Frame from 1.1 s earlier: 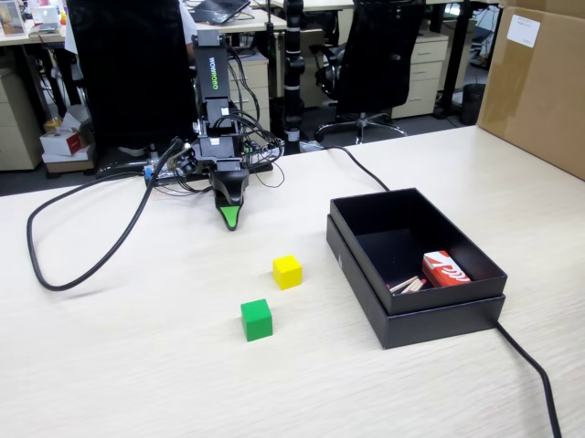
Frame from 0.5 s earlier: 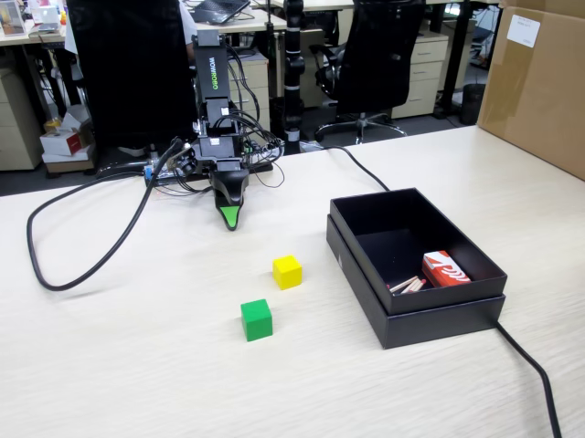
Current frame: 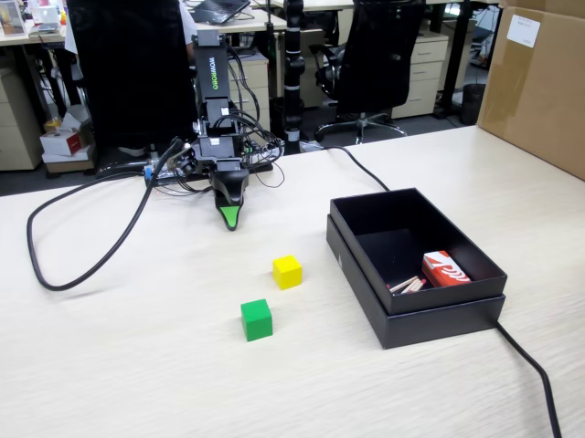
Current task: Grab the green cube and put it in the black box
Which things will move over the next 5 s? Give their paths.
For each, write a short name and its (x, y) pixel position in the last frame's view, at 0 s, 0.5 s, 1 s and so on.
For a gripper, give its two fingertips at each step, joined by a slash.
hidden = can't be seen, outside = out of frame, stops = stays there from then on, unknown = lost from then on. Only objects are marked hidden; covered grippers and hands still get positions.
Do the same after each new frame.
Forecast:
green cube: (257, 320) (257, 320) (257, 320) (257, 320) (257, 320) (257, 320) (257, 320) (257, 320) (257, 316) (256, 310) (303, 225)
black robot gripper: (232, 229)/(231, 223) (232, 229)/(232, 223) (233, 229)/(232, 223) (233, 229)/(232, 223) (245, 210)/(248, 196) (260, 246)/(266, 246) (260, 286)/(266, 303) (253, 299)/(256, 322) (252, 306)/(254, 327) (254, 310)/(256, 324) (299, 229)/(312, 237)

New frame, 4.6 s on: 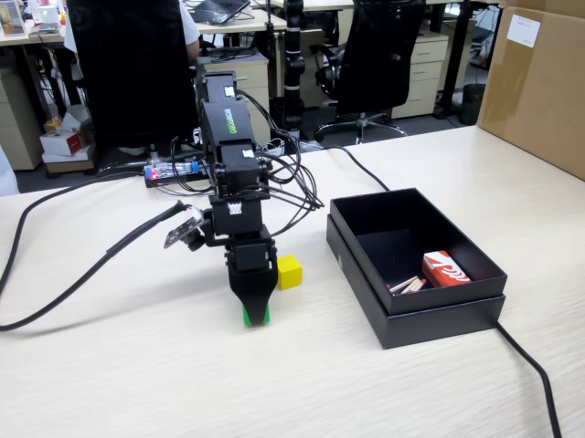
green cube: (256, 308) (315, 204) (356, 170) (370, 240) (370, 245) stops
black robot gripper: (255, 310)/(257, 324) (310, 209)/(326, 215) (350, 176)/(371, 176) (367, 245)/(381, 243) (365, 228)/(390, 220) (309, 182)/(329, 157) (266, 175)/(275, 147) (253, 198)/(258, 178) (240, 220)/(241, 210) (235, 229)/(234, 223) (235, 229)/(234, 223)

